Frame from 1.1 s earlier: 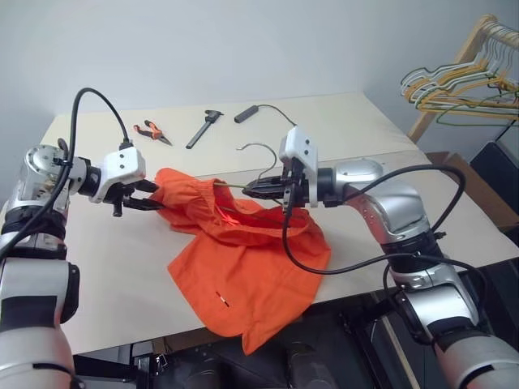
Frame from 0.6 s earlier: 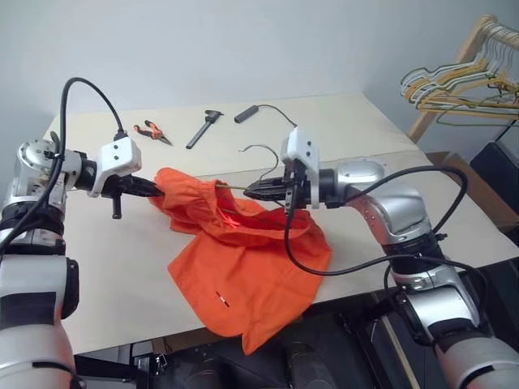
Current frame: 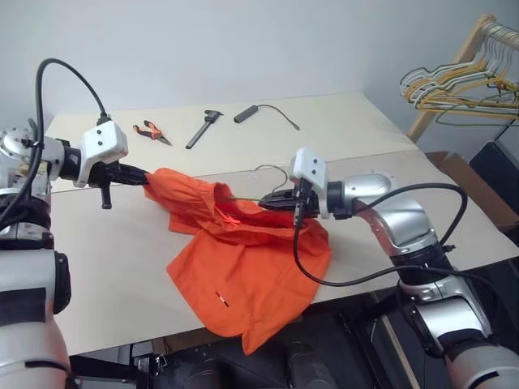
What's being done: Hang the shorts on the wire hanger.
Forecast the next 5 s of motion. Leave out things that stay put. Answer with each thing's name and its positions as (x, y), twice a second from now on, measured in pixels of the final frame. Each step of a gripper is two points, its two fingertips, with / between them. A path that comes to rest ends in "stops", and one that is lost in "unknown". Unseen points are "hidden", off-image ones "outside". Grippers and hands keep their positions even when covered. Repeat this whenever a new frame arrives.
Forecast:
orange shorts: (246, 250) (247, 249) (254, 239) (265, 240) (262, 239) (260, 238) (257, 237) (256, 235) (258, 235) (264, 240) (288, 248)
olive green wire hanger: (264, 210) (269, 204) (270, 169) (276, 172) (271, 172) (266, 171) (263, 170) (261, 167) (264, 166) (285, 167) (346, 180)
left gripper: (148, 173)/(151, 182) (151, 183)/(152, 192) (151, 186)/(156, 206) (182, 147)/(183, 186) (200, 167)/(208, 194) (208, 179)/(216, 193) (207, 181)/(213, 193) (206, 182)/(211, 191) (206, 176)/(212, 190) (214, 151)/(220, 187) (227, 109)/(243, 143)
right gripper: (261, 199)/(257, 204) (265, 194)/(262, 199) (263, 163)/(259, 169) (269, 163)/(266, 169) (263, 164)/(260, 170) (272, 166)/(268, 178) (300, 171)/(294, 197) (310, 178)/(303, 209) (303, 191)/(299, 203) (315, 209)/(309, 221) (349, 233)/(343, 241)

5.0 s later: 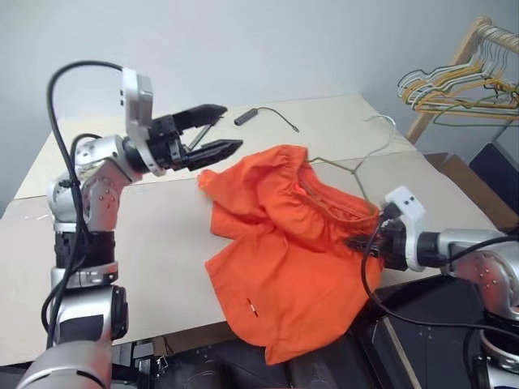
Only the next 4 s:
orange shorts: (288, 248) (365, 228) (401, 226) (437, 224) (468, 227) (471, 239) (472, 259) (473, 283) (474, 306)
olive green wire hanger: (346, 180) (458, 176) hidden hidden hidden hidden hidden hidden hidden
left gripper: (227, 109)/(243, 143) (254, 104)/(271, 135) (255, 92)/(273, 122) (256, 81)/(276, 109) (259, 75)/(281, 104) (259, 87)/(280, 119) (238, 112)/(259, 145) (212, 143)/(235, 176) (187, 173)/(211, 207)
right gripper: (349, 233)/(343, 241) (430, 227)/(424, 234) outside outside outside outside outside outside (337, 148)/(313, 177)

